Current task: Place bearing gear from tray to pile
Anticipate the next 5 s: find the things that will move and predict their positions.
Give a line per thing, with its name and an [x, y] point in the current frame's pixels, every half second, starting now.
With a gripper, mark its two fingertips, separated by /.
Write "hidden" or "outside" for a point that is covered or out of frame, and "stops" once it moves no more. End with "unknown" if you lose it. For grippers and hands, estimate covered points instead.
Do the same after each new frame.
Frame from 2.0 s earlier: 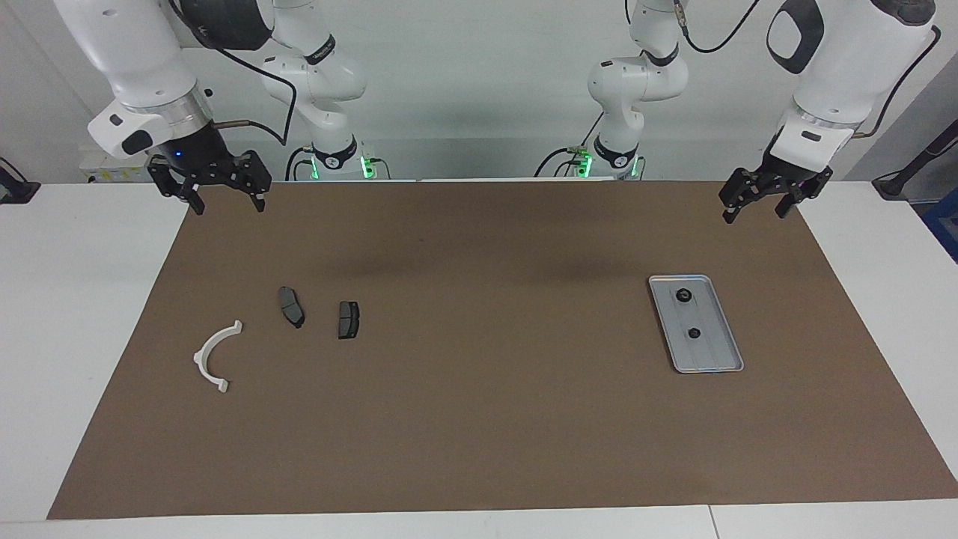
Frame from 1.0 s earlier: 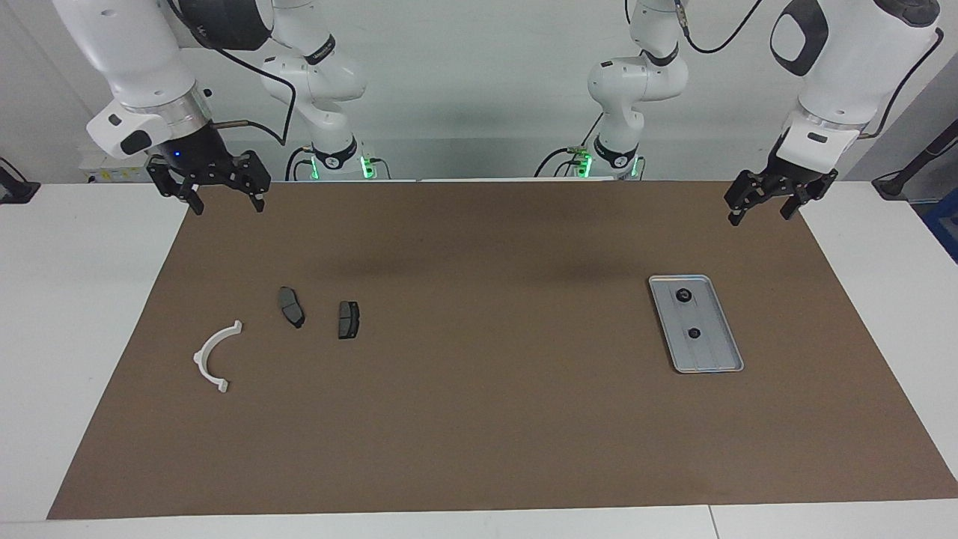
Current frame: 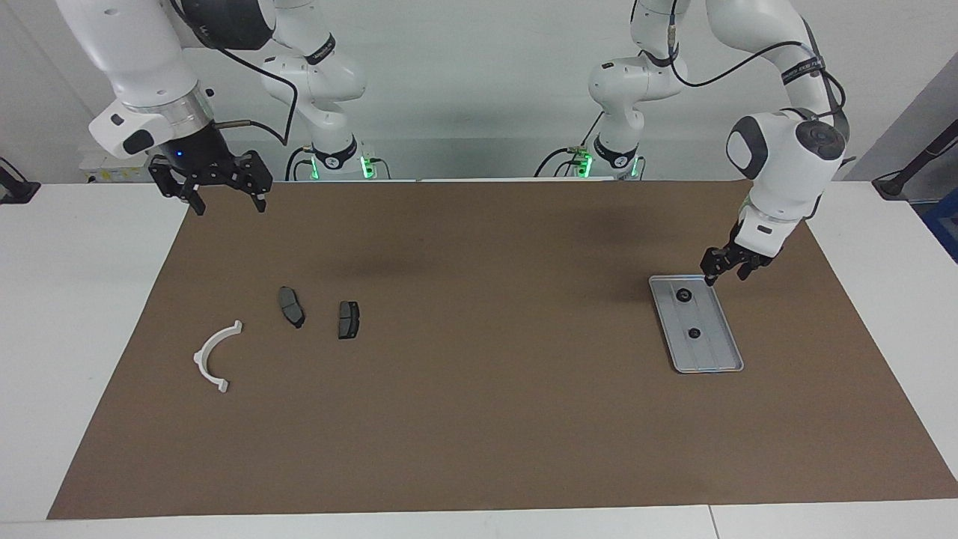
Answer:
larger black bearing gear: [684, 295] [684, 295] [684, 295] [684, 295] [684, 295] [664, 297] [603, 304] [546, 308] [527, 320] stops
robot's left gripper: [704, 287]/[731, 281] [684, 298]/[710, 293] [678, 298]/[701, 294] [678, 298]/[700, 294] [678, 299]/[697, 295] [675, 301]/[688, 298] [595, 309]/[608, 304] [526, 325]/[539, 318] [526, 327]/[539, 321] [529, 335]/[560, 319] [591, 344]/[619, 321]
robot's right gripper: [205, 211]/[261, 208] [211, 211]/[268, 207] [219, 211]/[276, 206] [221, 210]/[277, 206] [222, 210]/[278, 206] [223, 210]/[279, 206] [224, 210]/[279, 206] [229, 209]/[284, 207] [256, 206]/[309, 211] [320, 221]/[368, 230] [414, 261]/[454, 276]

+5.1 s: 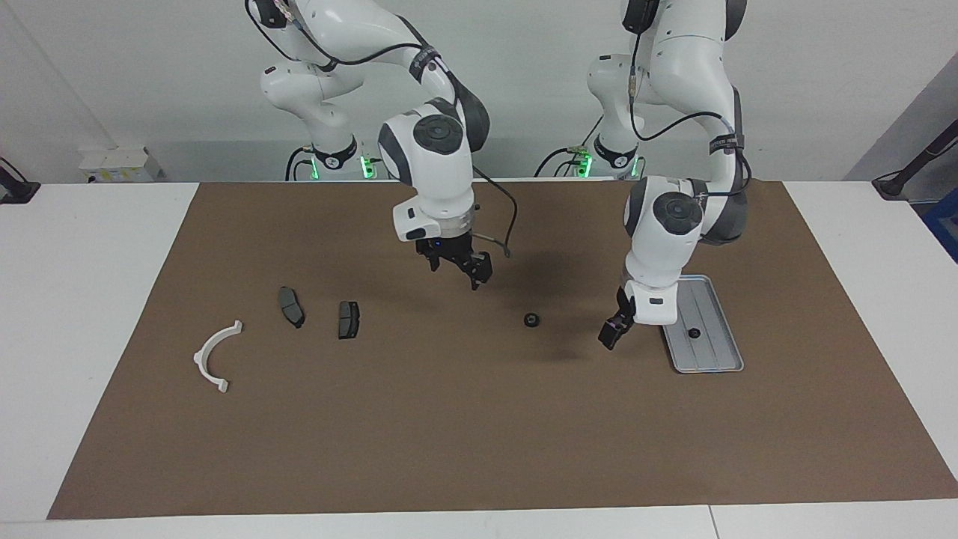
robot's left gripper: [609, 346]/[635, 322] [666, 347]/[697, 328] [691, 338]/[731, 332] [678, 337]/[710, 334] [685, 337]/[715, 333] [690, 337]/[714, 334] [689, 337]/[713, 334] [689, 336]/[709, 334] [691, 336]/[701, 335] [695, 334]/[705, 333] [703, 331]/[713, 330]
robot's right gripper: [437, 270]/[474, 287] [495, 289]/[527, 310] [504, 299]/[536, 322] [519, 306]/[549, 329] [516, 306]/[546, 330] [521, 310]/[550, 331] [523, 312]/[548, 331] [523, 315]/[546, 333] [525, 318]/[543, 333] [528, 322]/[540, 332] [510, 330]/[522, 338]

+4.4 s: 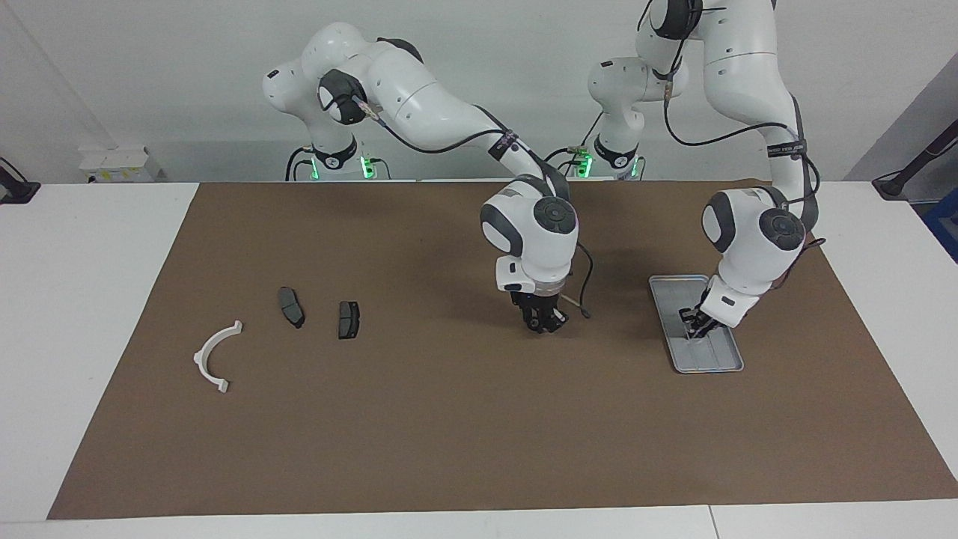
larger black bearing gear: [534, 322] [518, 319] [501, 315] [410, 288] [334, 307] [303, 347] [295, 377] [300, 383] stops
smaller black bearing gear: [695, 332] [696, 330] [698, 327] [604, 321] [534, 319] [533, 329] stops
robot's left gripper: [693, 335]/[702, 334] [702, 331]/[712, 330] [698, 329]/[707, 327] [597, 321]/[606, 318] [529, 330]/[539, 326] [535, 335]/[544, 332] [535, 338]/[553, 331] [629, 291]/[668, 274] [710, 222]/[753, 208] [728, 216]/[771, 203] [725, 228]/[767, 217]
robot's right gripper: [527, 322]/[540, 332] [519, 327]/[531, 336] [482, 308]/[496, 316] [391, 274]/[410, 278] [307, 325]/[326, 325] [291, 358]/[309, 357] [288, 383]/[305, 383] [292, 386]/[308, 385] [288, 385]/[318, 383] [325, 342]/[358, 344] [428, 293]/[458, 303]

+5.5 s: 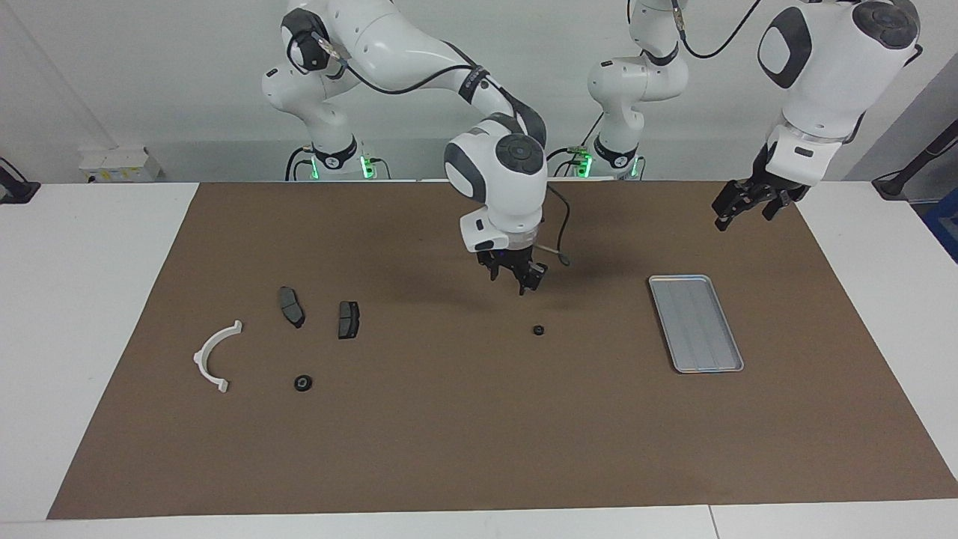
smaller black bearing gear: [537, 329] [537, 329] [537, 329] [537, 329] [537, 329] [537, 329] [537, 329] [537, 329] [490, 323] [400, 305] [292, 360]
robot's right gripper: [492, 279]/[519, 292] [512, 303]/[538, 317] [522, 312]/[549, 326] [524, 313]/[550, 326] [521, 317]/[546, 330] [525, 323]/[544, 333] [528, 328]/[543, 336] [531, 330]/[540, 335] [498, 323]/[507, 328] [400, 301]/[413, 303] [289, 360]/[302, 358]

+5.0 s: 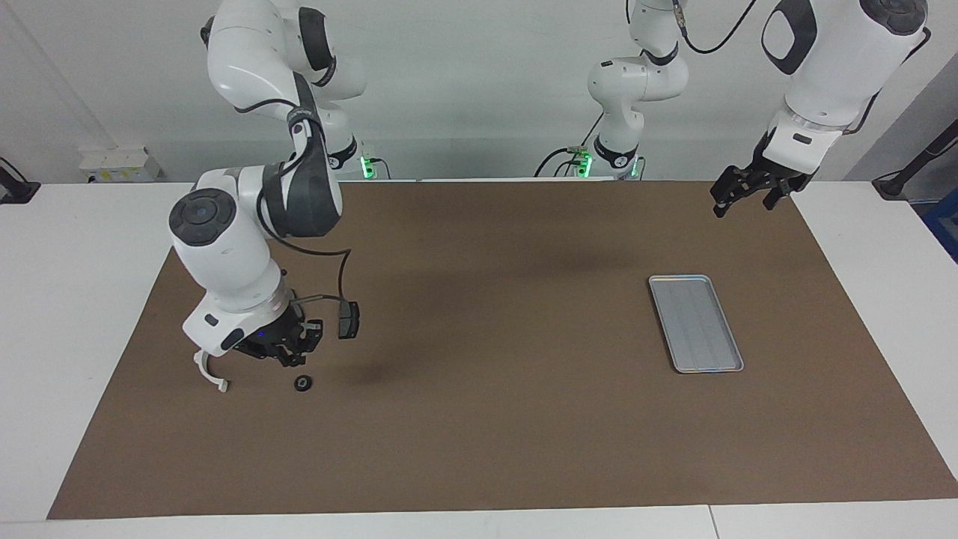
smaller black bearing gear: [290, 361] [265, 388] [268, 400] stops
robot's right gripper: [288, 361]/[302, 359] [262, 390]/[274, 388] [264, 403]/[276, 400] [261, 403]/[276, 401] [249, 381]/[296, 371] [236, 313]/[289, 304] [228, 253]/[284, 244] [206, 224]/[264, 217] [212, 189]/[269, 187] [214, 198]/[269, 197] [215, 198]/[270, 196]

